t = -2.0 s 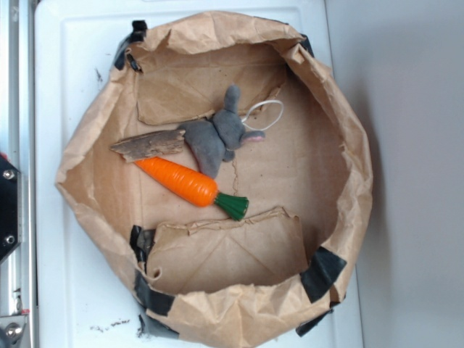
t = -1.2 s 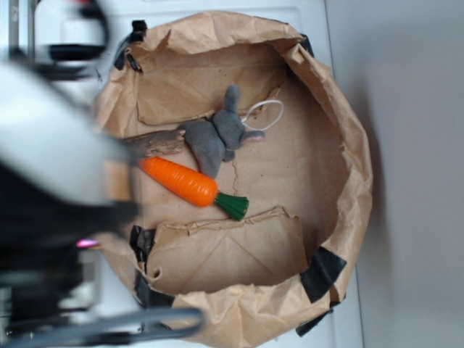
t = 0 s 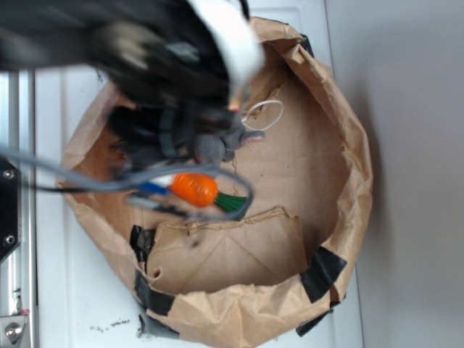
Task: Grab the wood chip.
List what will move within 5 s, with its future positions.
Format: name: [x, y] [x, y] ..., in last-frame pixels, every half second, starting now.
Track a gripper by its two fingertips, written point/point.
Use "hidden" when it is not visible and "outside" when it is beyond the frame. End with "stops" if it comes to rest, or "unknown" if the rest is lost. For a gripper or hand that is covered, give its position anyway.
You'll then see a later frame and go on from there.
orange toy carrot: [191, 186] [191, 186] [191, 186] [191, 186] [191, 186] [203, 179] stops
black robot gripper: [193, 94]/[167, 163] [205, 106]/[182, 167] [179, 105]/[158, 169] [163, 106]/[151, 173] [173, 117]/[162, 184] [177, 122]/[167, 179] [163, 131]/[157, 165] [144, 126]/[133, 162] [139, 102]/[120, 165] [150, 110]/[130, 176] [158, 116]/[141, 183]

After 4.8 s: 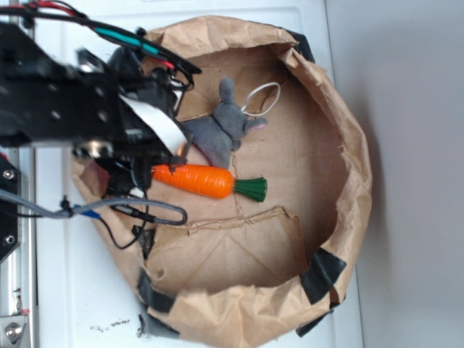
orange toy carrot: [204, 180] [204, 181] [208, 181] [212, 182] [215, 183] [218, 185] [219, 186] [218, 187] [218, 190] [230, 195] [241, 194]
black robot gripper: [154, 115]/[136, 181] [162, 120]/[147, 184] [166, 130]/[154, 178] [168, 140]/[158, 172] [157, 132]/[144, 174] [144, 120]/[127, 178] [152, 124]/[134, 187] [161, 128]/[144, 192] [162, 134]/[148, 189] [157, 145]/[146, 180] [152, 149]/[144, 175]

